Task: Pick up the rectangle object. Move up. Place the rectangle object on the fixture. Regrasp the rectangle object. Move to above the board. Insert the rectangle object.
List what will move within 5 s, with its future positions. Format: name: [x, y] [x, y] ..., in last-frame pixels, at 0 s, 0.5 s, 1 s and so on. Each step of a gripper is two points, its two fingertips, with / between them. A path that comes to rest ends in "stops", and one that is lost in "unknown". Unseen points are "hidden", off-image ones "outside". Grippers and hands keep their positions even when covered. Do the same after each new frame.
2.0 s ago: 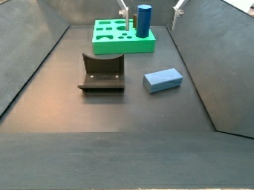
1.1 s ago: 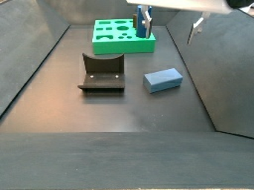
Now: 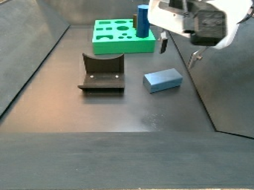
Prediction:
light blue rectangular block: [163, 80] [163, 80] [163, 80] [162, 80] [160, 77] [161, 76] [162, 74] [163, 61] [164, 48] [165, 35] [167, 22]
gripper: [163, 54]/[188, 66] [164, 59]/[182, 73] [162, 67]/[177, 81] [163, 72]/[175, 87] [166, 76]/[171, 83] [167, 75]/[172, 81] [168, 71]/[174, 78] [170, 60]/[177, 67] [172, 48]/[179, 54] [176, 33]/[184, 39] [176, 22]/[185, 28]

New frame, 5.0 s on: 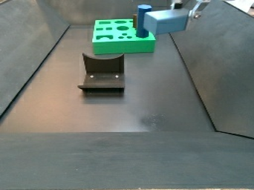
light blue rectangular block: [167, 22] [154, 28] [142, 33] [130, 30] [120, 26] [112, 25] [106, 30] [104, 50] [102, 67] stops
gripper: [176, 22]/[185, 28] [157, 28]/[170, 33] [140, 32]/[155, 36] [125, 28]/[140, 30] [114, 19]/[129, 21] [103, 17]/[119, 18] [95, 17]/[110, 18] [97, 39]/[111, 38] [96, 58]/[109, 58] [96, 58]/[109, 58] [85, 49]/[115, 49]

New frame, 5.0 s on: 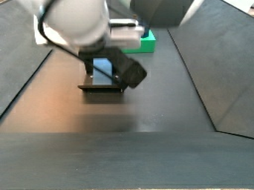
gripper: [85, 49]/[115, 49] [82, 28]/[114, 27] [82, 6]/[115, 4] [83, 7]/[116, 4] [83, 9]/[116, 4] [83, 9]/[117, 5] [83, 7]/[118, 4] [83, 5]/[118, 3] [86, 22]/[120, 19] [89, 45]/[120, 43] [91, 62]/[119, 60]

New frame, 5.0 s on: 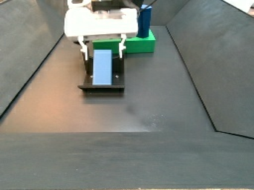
light blue rectangular block: [102, 67] [101, 57] [100, 47] [99, 31] [101, 10] [115, 0] hidden hidden hidden hidden hidden
gripper: [91, 62]/[119, 60] [97, 62]/[110, 61] [94, 48]/[109, 47] [91, 25]/[109, 24] outside outside outside outside outside outside outside

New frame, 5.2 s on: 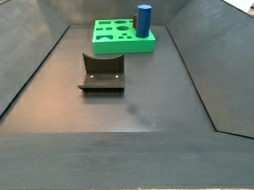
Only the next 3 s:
light blue rectangular block: hidden hidden [108, 0] [104, 3] [101, 7] [102, 9] [104, 9]
gripper: outside outside outside outside [95, 4]/[104, 4] [96, 5]/[105, 5] [98, 6]/[107, 6]

